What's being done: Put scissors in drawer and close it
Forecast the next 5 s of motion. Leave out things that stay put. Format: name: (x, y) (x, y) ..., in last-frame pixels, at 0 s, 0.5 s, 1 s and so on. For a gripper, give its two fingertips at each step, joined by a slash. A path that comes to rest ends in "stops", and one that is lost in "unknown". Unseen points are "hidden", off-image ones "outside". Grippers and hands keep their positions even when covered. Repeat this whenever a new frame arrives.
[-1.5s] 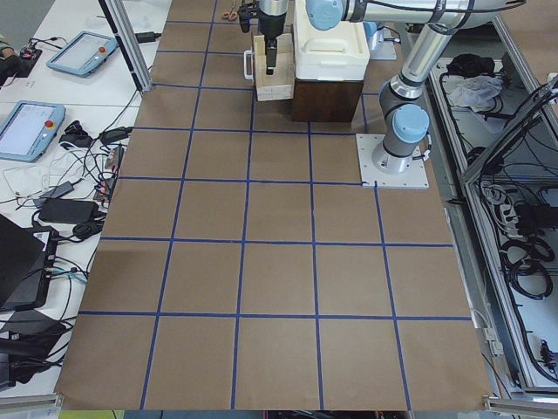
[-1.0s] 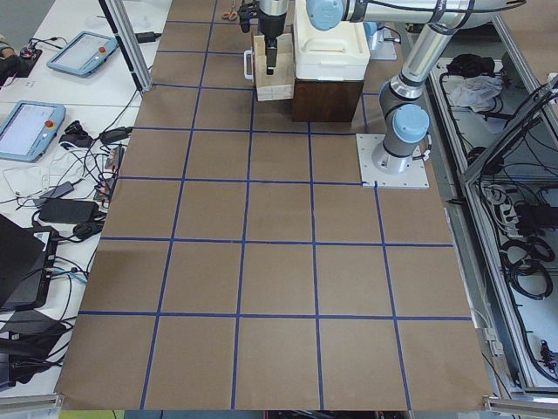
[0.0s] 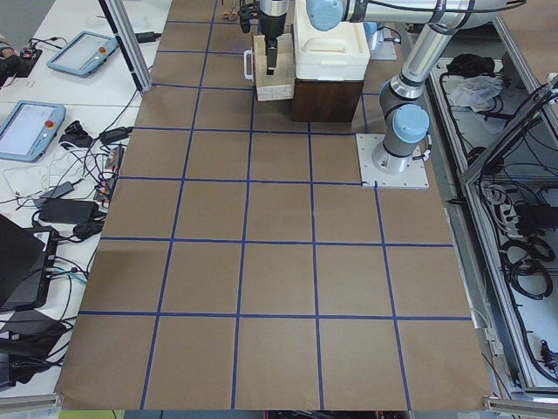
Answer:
orange-handled scissors: (231, 12) (231, 12) (231, 12) (230, 12) (229, 11) hidden hidden hidden (238, 9) (248, 25) (258, 42)
left gripper: (222, 4)/(240, 4) (223, 6)/(239, 7) (223, 9)/(239, 9) (225, 9)/(237, 10) (227, 9)/(233, 9) outside outside outside (236, 6)/(241, 6) (246, 23)/(251, 23) (256, 39)/(261, 39)

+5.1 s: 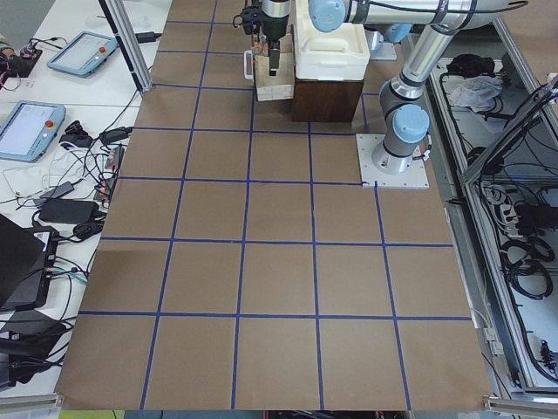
orange-handled scissors: (260, 44) (266, 53) (272, 61) (273, 65) (274, 68) stops
right gripper: (273, 76)/(273, 72) (273, 76)/(273, 72) (273, 76)/(273, 72) (273, 76)/(273, 72) (273, 76)/(273, 72) (268, 76)/(268, 73) (254, 76)/(254, 73) (241, 77)/(241, 73) (233, 73)/(233, 69) stops
left gripper: (257, 42)/(262, 42) (263, 50)/(268, 50) (269, 58)/(274, 58) (264, 48)/(272, 48) (256, 34)/(268, 34) (251, 24)/(265, 24) outside outside outside outside outside

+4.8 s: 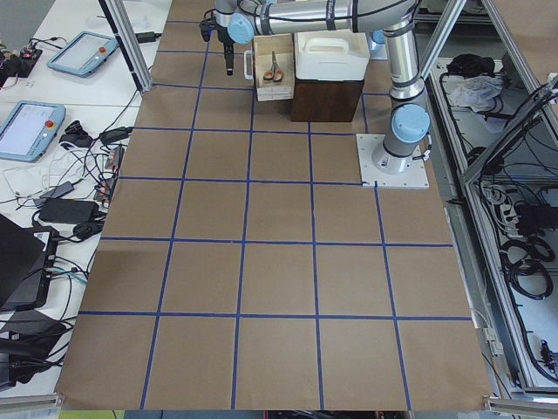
orange-handled scissors: (274, 70) (274, 70) (274, 70) (274, 70) (277, 69) (281, 69) (287, 68) (293, 68) hidden hidden hidden
wooden drawer with white handle: (273, 66) (273, 66) (273, 66) (273, 66) (277, 66) (281, 65) (287, 65) (293, 65) (299, 65) (304, 65) (308, 64)
right gripper: (230, 75)/(230, 72) (236, 78)/(236, 74) (241, 80)/(241, 77) (247, 83)/(247, 79) (250, 82)/(250, 79) (255, 82)/(255, 79) (260, 83)/(260, 79) (266, 83)/(266, 79) (272, 83)/(272, 79) (278, 84)/(278, 81) (282, 84)/(282, 81)

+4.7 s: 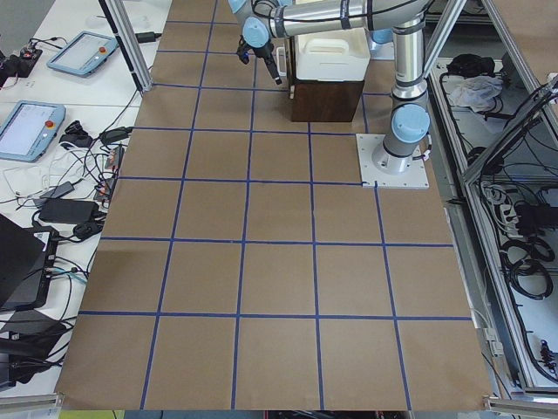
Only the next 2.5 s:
right gripper: (280, 85)/(280, 81) (283, 84)/(283, 80) (286, 83)/(286, 80) (280, 78)/(280, 75) (264, 69)/(264, 66) (250, 61)/(250, 58)

